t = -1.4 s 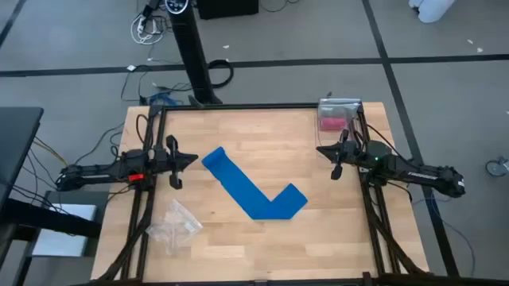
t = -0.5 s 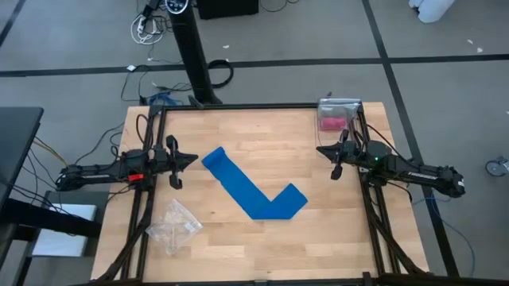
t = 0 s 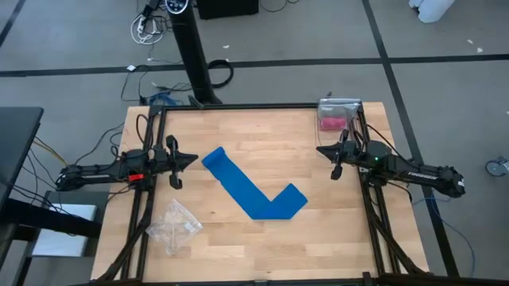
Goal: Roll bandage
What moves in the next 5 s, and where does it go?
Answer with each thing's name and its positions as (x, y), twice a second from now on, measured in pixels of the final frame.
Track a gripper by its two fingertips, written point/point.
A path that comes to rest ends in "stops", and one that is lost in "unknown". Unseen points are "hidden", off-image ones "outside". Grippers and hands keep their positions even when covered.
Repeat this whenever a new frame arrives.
blue bandage: (252, 193) (252, 193) (252, 193) (252, 193) (252, 193) (252, 194) (251, 195) (251, 196) (252, 199) (253, 202) (254, 205)
robot's right gripper: (316, 148)/(317, 148) (318, 145)/(318, 145) (315, 161)/(314, 159) (301, 177)/(301, 172) (295, 188)/(296, 184) (293, 188)/(294, 186) (289, 195)/(289, 195) (287, 221)/(287, 221) (291, 252)/(291, 252) (296, 272)/(295, 266) (274, 246)/(274, 243)

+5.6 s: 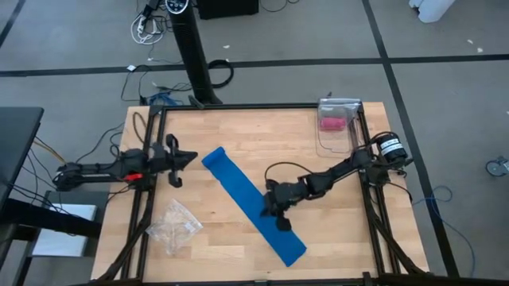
robot's left gripper: (198, 155)/(199, 156) (207, 162)/(208, 164) (214, 170)/(215, 172) (212, 171)/(216, 173) (223, 197)/(224, 201) (212, 197)/(212, 198) (206, 180)/(207, 181) (204, 170)/(208, 172) (205, 166)/(209, 168) (204, 162)/(208, 164) (209, 157)/(209, 157)
robot's right gripper: (260, 216)/(260, 216) (268, 192)/(268, 192) (271, 184)/(271, 184) (271, 181)/(271, 180) stops

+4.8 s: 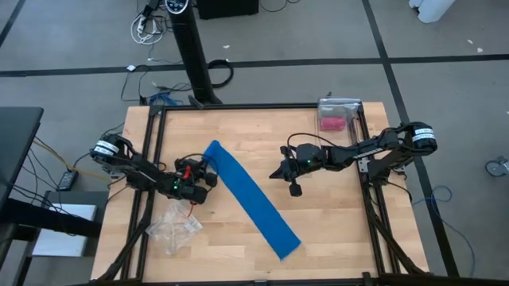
blue bandage: (252, 198) (256, 200) (259, 203) (259, 204) (258, 203) (258, 203) (258, 201) (256, 189) (254, 176) (254, 144) (254, 130)
robot's left gripper: (208, 159)/(209, 160) (216, 156)/(216, 156) (232, 164)/(232, 165) (230, 164)/(230, 165) (230, 164)/(230, 164) (231, 164)/(232, 164) (232, 165)/(232, 166) (232, 170)/(233, 171) (232, 168)/(232, 169) (235, 177)/(235, 177) (245, 192)/(245, 192)
robot's right gripper: (270, 178)/(270, 177) (279, 194)/(278, 192) (295, 226)/(294, 223) (295, 247)/(293, 243) (289, 255)/(287, 251) (286, 248)/(286, 248) (287, 250)/(287, 250) (279, 220)/(279, 220) (267, 168)/(267, 168) (257, 109)/(257, 109) (255, 71)/(255, 71)

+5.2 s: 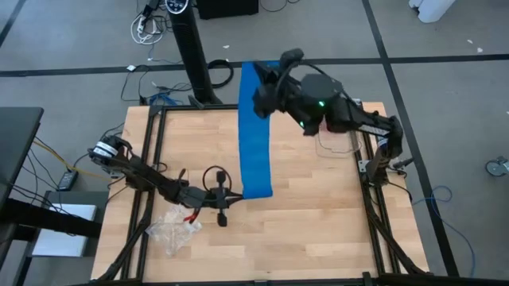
blue bandage: (255, 129) (253, 149) (253, 163) (253, 189) (250, 197) (248, 188) (245, 174) (242, 157) (239, 148) (237, 146) (235, 153)
robot's left gripper: (246, 198)/(246, 198) (246, 217)/(246, 217) (246, 219)/(246, 220) (242, 216)/(242, 217) (234, 207)/(234, 207) (233, 191)/(233, 192) (229, 166)/(229, 167) (225, 145)/(225, 145) (220, 133)/(220, 134) (217, 127)/(217, 127) (208, 118)/(208, 118)
robot's right gripper: (255, 62)/(255, 62) (247, 80)/(247, 80) (243, 97)/(244, 96) (244, 106)/(245, 97) (262, 117)/(264, 107) (272, 153)/(272, 145) (275, 174)/(274, 167) (270, 184)/(269, 176) (257, 181)/(257, 170) (248, 182)/(247, 176) (250, 202)/(250, 202)

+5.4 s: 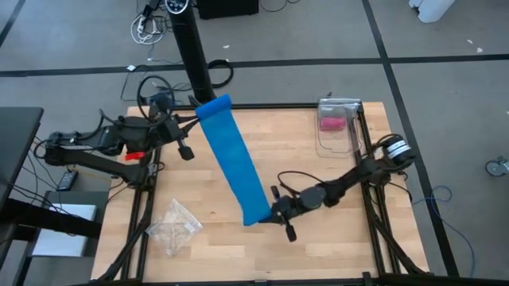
blue bandage: (234, 159) (240, 165) (246, 162) (248, 156) (247, 160) (246, 165) (244, 174) (244, 194) (245, 211) (247, 189) (249, 170)
robot's left gripper: (203, 116)/(203, 117) (209, 134)/(210, 135) (218, 150)/(218, 151) (227, 172)/(227, 172) (227, 193)/(227, 194) (231, 205)/(231, 205) (230, 213)/(230, 213) (230, 213)/(230, 213) (228, 205)/(228, 205) (230, 181)/(230, 182) (230, 171)/(230, 172)
robot's right gripper: (259, 222)/(259, 222) (268, 215)/(268, 215) (264, 181)/(264, 181) (258, 134)/(258, 134) (252, 107)/(252, 107) (238, 113)/(238, 113) (239, 127)/(240, 126) (240, 143)/(242, 135) (271, 158)/(271, 149) (276, 187)/(274, 179) (266, 190)/(266, 176)

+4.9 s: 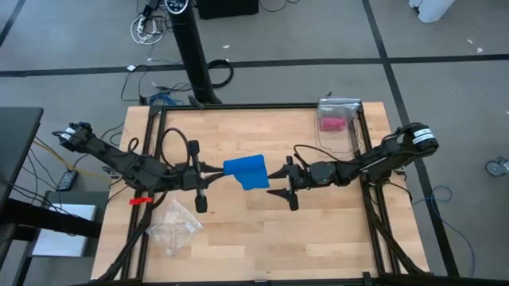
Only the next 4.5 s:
blue bandage: (249, 171) (249, 167) (250, 165) (252, 166) (254, 167) (258, 164) (260, 158) (261, 154) (262, 150) (261, 149)
robot's left gripper: (230, 171)/(230, 172) (230, 165)/(230, 166) (230, 154)/(230, 154) (227, 138)/(227, 139) (227, 139)/(227, 140) (242, 157)/(242, 157) (247, 167)/(247, 168) (250, 172)/(250, 173) (252, 178)/(252, 178) (254, 184)/(254, 184)
robot's right gripper: (267, 191)/(266, 178) (264, 196)/(262, 183) (257, 201)/(257, 200) (268, 218)/(268, 218) (272, 204)/(272, 204) (265, 177)/(265, 177) (259, 154)/(259, 154) (257, 138)/(257, 138) (257, 126)/(257, 126) (255, 119)/(255, 119)

